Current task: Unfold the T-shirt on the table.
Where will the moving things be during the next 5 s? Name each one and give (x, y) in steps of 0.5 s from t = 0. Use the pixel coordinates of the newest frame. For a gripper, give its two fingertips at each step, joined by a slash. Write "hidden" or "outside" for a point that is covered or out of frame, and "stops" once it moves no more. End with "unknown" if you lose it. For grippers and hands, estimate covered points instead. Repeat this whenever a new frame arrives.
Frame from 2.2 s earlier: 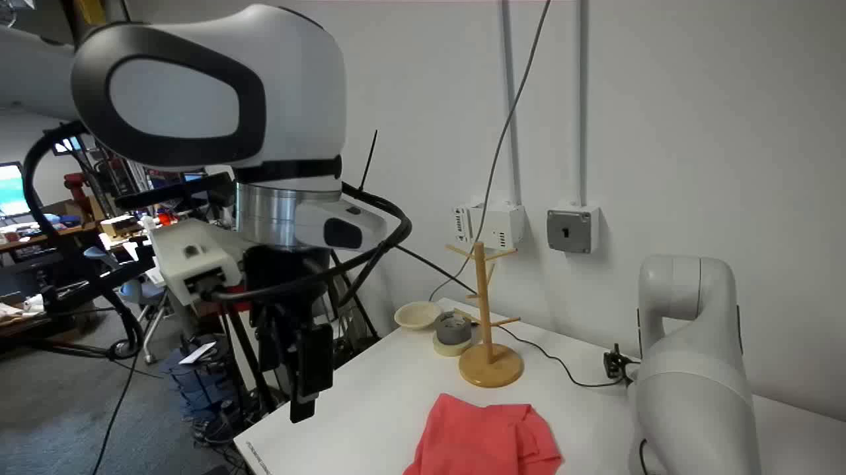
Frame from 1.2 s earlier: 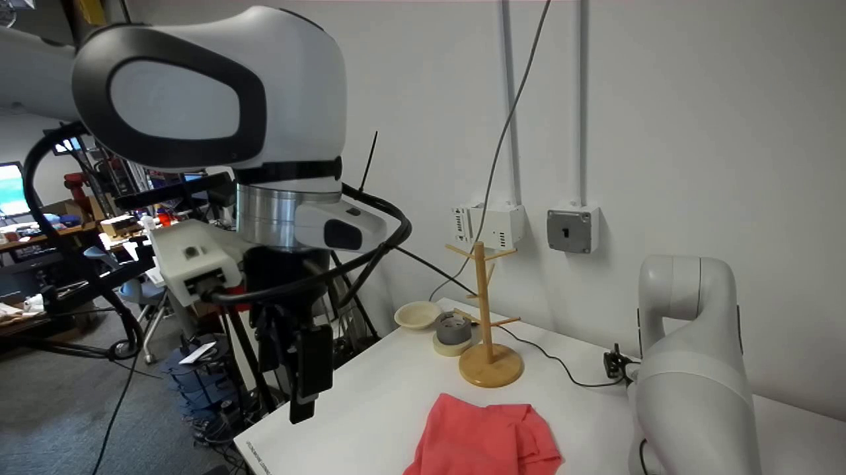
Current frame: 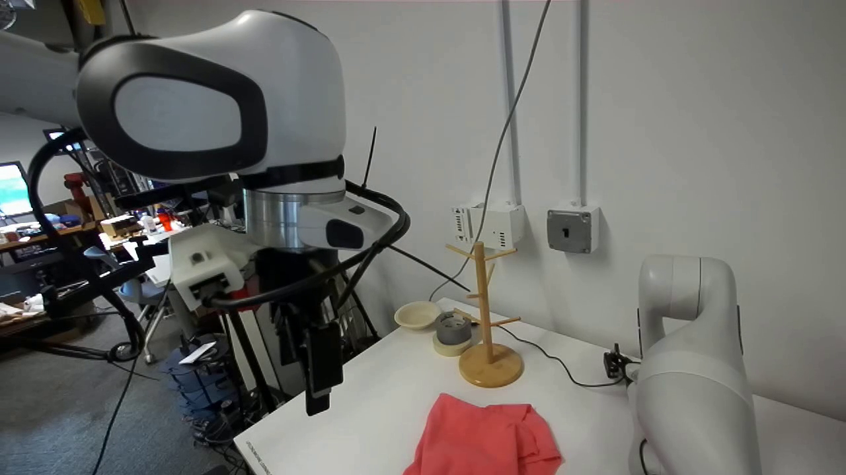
gripper: (318, 410)/(292, 366) (334, 398)/(315, 353) (332, 396)/(324, 348) (330, 398)/(324, 350) (334, 412)/(328, 362) outside/(349, 433) outside/(370, 462) outside outside outside outside

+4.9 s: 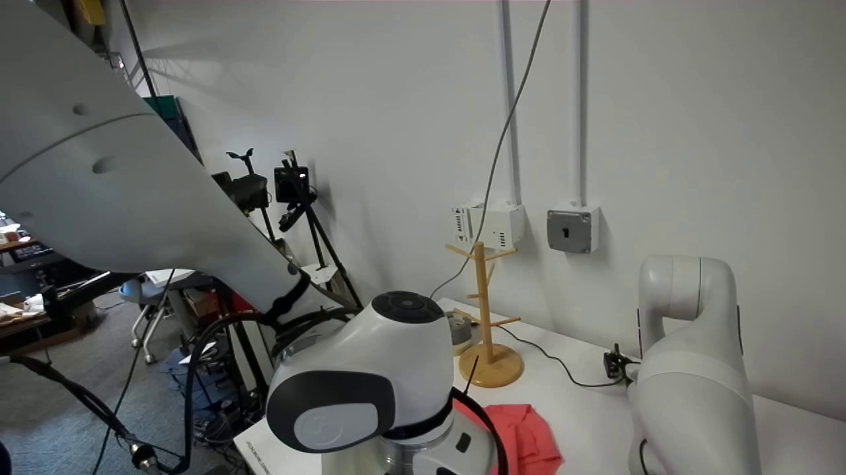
red T-shirt: (481, 455) (481, 455) (481, 455) (481, 455) hidden hidden hidden hidden (497, 467) stops

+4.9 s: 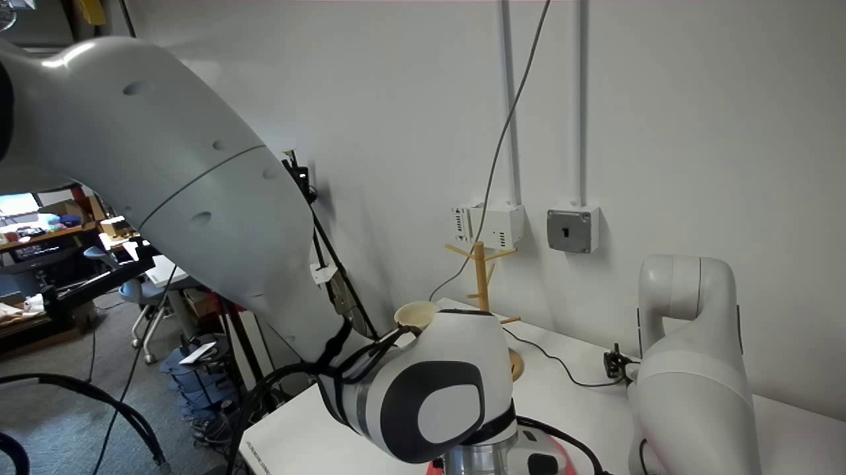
red T-shirt: (497, 467) (497, 467) (497, 467) (497, 467) (497, 467) (497, 467) (497, 467) (486, 467) (455, 467) (434, 466) (435, 466)
gripper: outside outside outside outside outside outside outside outside (297, 473)/(297, 473) (260, 453)/(259, 454) (256, 451)/(243, 451)

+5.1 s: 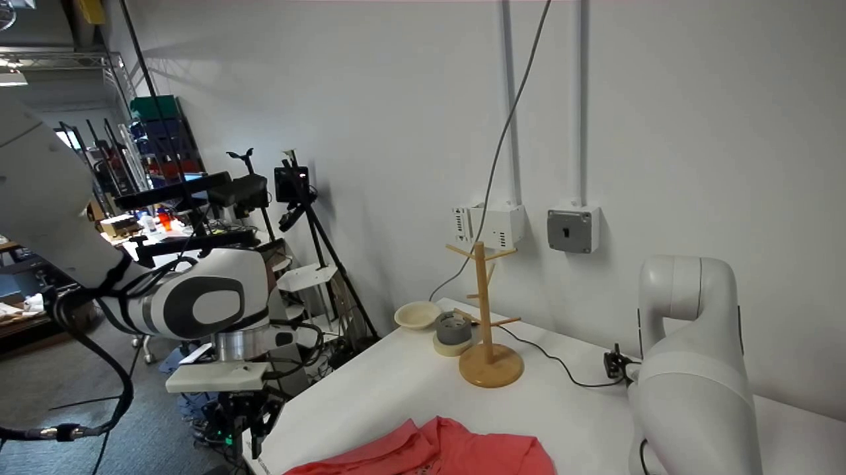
gripper: (258, 453)/(242, 453) (287, 441)/(245, 442) (328, 430)/(289, 426) (343, 434)/(306, 428) (352, 429)/(316, 421) (384, 430)/(349, 419) (397, 442)/(366, 425) (419, 440)/(390, 419) (421, 440)/(394, 420) (418, 438)/(408, 430) (409, 420)/(408, 420)

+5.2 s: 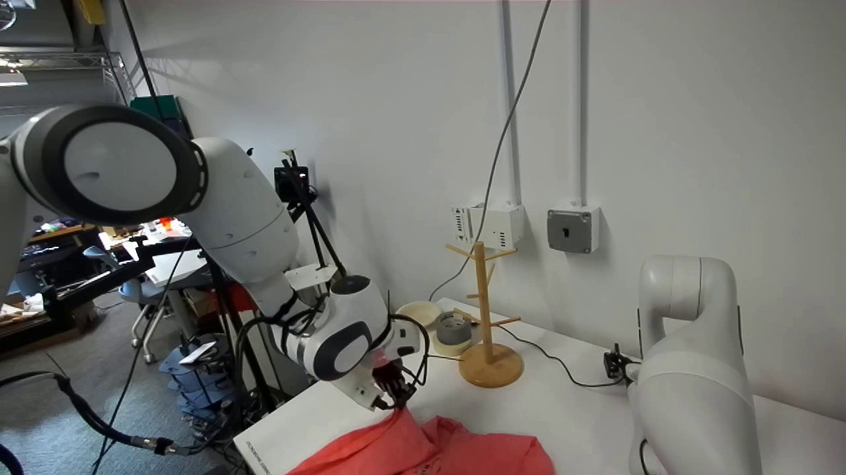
red T-shirt: (427, 463) (407, 451) (404, 444) stops
gripper: (401, 404)/(400, 403) (379, 366)/(378, 365) (377, 357)/(376, 357) (379, 352)/(373, 349) (380, 356)/(361, 348) (379, 358)/(353, 349) (374, 392)/(345, 380) (335, 424)/(301, 412) (309, 430)/(271, 420) stops

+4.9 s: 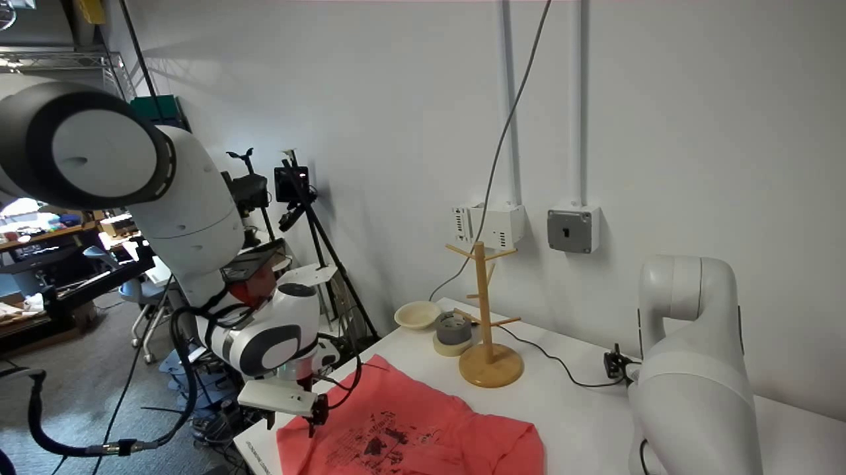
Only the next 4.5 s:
gripper: (311, 432)/(274, 425) (313, 433)/(275, 429) (317, 430)/(279, 427) (321, 432)/(283, 428) (317, 437)/(285, 433) (310, 438)/(300, 437) (288, 444)/(286, 444) (264, 448)/(262, 448) (244, 456)/(241, 455) (242, 464)/(218, 455)

